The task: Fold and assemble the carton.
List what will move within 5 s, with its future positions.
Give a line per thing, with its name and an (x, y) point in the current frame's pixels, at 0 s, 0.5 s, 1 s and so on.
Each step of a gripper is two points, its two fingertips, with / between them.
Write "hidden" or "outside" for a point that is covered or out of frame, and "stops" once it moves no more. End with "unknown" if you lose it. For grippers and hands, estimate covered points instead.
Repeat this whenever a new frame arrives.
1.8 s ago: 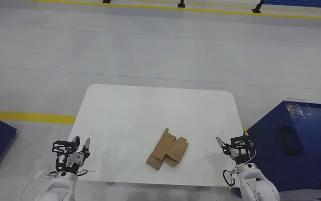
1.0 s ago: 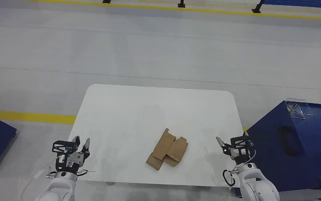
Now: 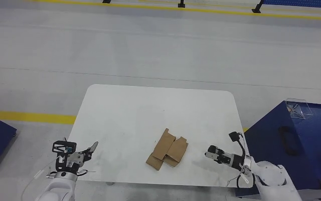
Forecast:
brown cardboard carton: (168, 150) (168, 150) (167, 149) (165, 149) (166, 146) (166, 144) (167, 142) (169, 142) (228, 123) (221, 85) (230, 101)
robot's right gripper: (206, 154)/(208, 150) (188, 155)/(188, 162) (179, 149)/(180, 154) (173, 147)/(174, 149) (163, 131)/(163, 131) (175, 143)/(175, 143) (178, 142)/(178, 142) (178, 142)/(178, 142) (255, 132)/(253, 132) (213, 84)/(213, 84) (231, 83)/(231, 83)

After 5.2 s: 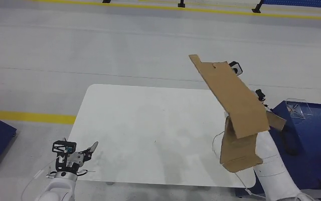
brown cardboard carton: (239, 112) (198, 110) (200, 107) (266, 59) (273, 57) (260, 72) (243, 88) (208, 111) (180, 127) (203, 97) (195, 106)
robot's right gripper: (248, 95)/(248, 96) (211, 116)/(210, 116) (207, 115)/(207, 115) (273, 73)/(273, 72) (274, 83)/(275, 82) (226, 110)/(226, 110) (249, 100)/(250, 99) (197, 135)/(197, 135) (197, 130)/(196, 130) (218, 106)/(217, 107) (197, 98)/(197, 98)

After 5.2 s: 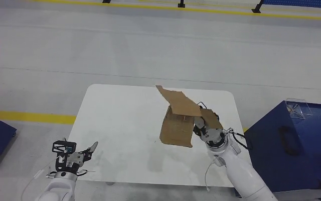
brown cardboard carton: (187, 116) (170, 131) (155, 147) (145, 162) (140, 159) (138, 149) (138, 129) (144, 129) (143, 130) (143, 142) (141, 160)
robot's left gripper: (66, 139)/(99, 143) (66, 139)/(99, 143) (109, 152)/(113, 137) (138, 165)/(135, 148) (137, 153)/(136, 152) (132, 145)/(131, 144) (131, 122)/(131, 122) (138, 122)/(138, 122) (137, 124)/(127, 118) (102, 125)/(70, 117) (126, 130)/(98, 117)
robot's right gripper: (197, 110)/(197, 110) (175, 133)/(175, 133) (168, 141)/(167, 141) (153, 159)/(153, 159) (151, 154)/(151, 154) (156, 146)/(151, 159) (156, 143)/(157, 131) (148, 147)/(149, 137) (146, 142)/(146, 141) (151, 148)/(151, 148) (151, 170)/(151, 170)

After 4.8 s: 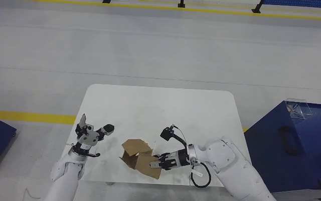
brown cardboard carton: (141, 158) (141, 163) (141, 167) (140, 167) (140, 159) (152, 150) (147, 158) (145, 163) (144, 165) stops
robot's left gripper: (113, 124)/(83, 114) (136, 141)/(116, 122) (140, 149)/(125, 127) (140, 148)/(124, 126) (126, 143)/(117, 129) (107, 146)/(126, 151) (108, 149)/(131, 156) (108, 152)/(130, 159) (110, 155)/(131, 162) (112, 156)/(134, 163) (118, 160)/(139, 166)
robot's right gripper: (149, 165)/(150, 165) (150, 172)/(151, 172) (147, 170)/(148, 170) (147, 170)/(147, 170) (150, 161)/(150, 161) (159, 157)/(159, 157) (155, 164)/(155, 164) (153, 164)/(153, 164) (151, 168)/(151, 168) (150, 171)/(150, 171) (150, 168)/(150, 168)

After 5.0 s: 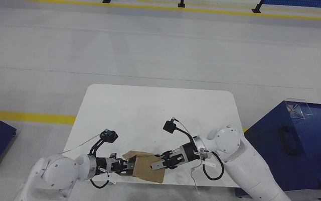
brown cardboard carton: (144, 166) (140, 170) (133, 170) (128, 161) (126, 147) (126, 144) (124, 143) (122, 140) (122, 142) (123, 148) (125, 152)
robot's left gripper: (118, 160)/(139, 166) (125, 160)/(140, 164) (132, 162)/(132, 162) (130, 156)/(130, 155) (135, 155)/(135, 155) (138, 152)/(138, 151) (137, 151)/(137, 151) (134, 147)/(134, 147) (134, 148)/(134, 148) (135, 154)/(135, 154) (137, 160)/(137, 160)
robot's right gripper: (150, 168)/(150, 168) (148, 174)/(148, 174) (148, 172)/(148, 172) (160, 151)/(165, 149) (163, 143)/(168, 143) (152, 143)/(164, 143) (139, 152)/(155, 151) (143, 151)/(155, 148) (140, 151)/(155, 147) (143, 146)/(159, 144) (140, 146)/(158, 143)

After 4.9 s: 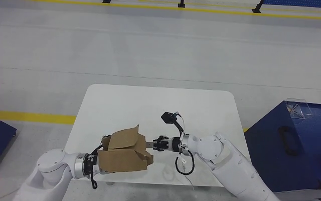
brown cardboard carton: (124, 152) (125, 151) (128, 150) (129, 151) (130, 152) (131, 149) (126, 141) (125, 138) (127, 141) stops
robot's left gripper: (137, 159)/(137, 159) (137, 159)/(137, 159) (140, 159)/(140, 159) (142, 158)/(142, 158) (142, 156)/(142, 156) (143, 157)/(143, 157) (136, 142)/(136, 142) (137, 141)/(137, 141) (139, 143)/(139, 143) stops
robot's right gripper: (142, 144)/(159, 142) (149, 136)/(165, 136) (148, 145)/(164, 141) (140, 150)/(157, 145) (146, 146)/(162, 143) (143, 149)/(160, 145) (155, 136)/(172, 135) (146, 146)/(165, 143) (140, 146)/(160, 142) (146, 129)/(171, 122) (136, 136)/(163, 124)

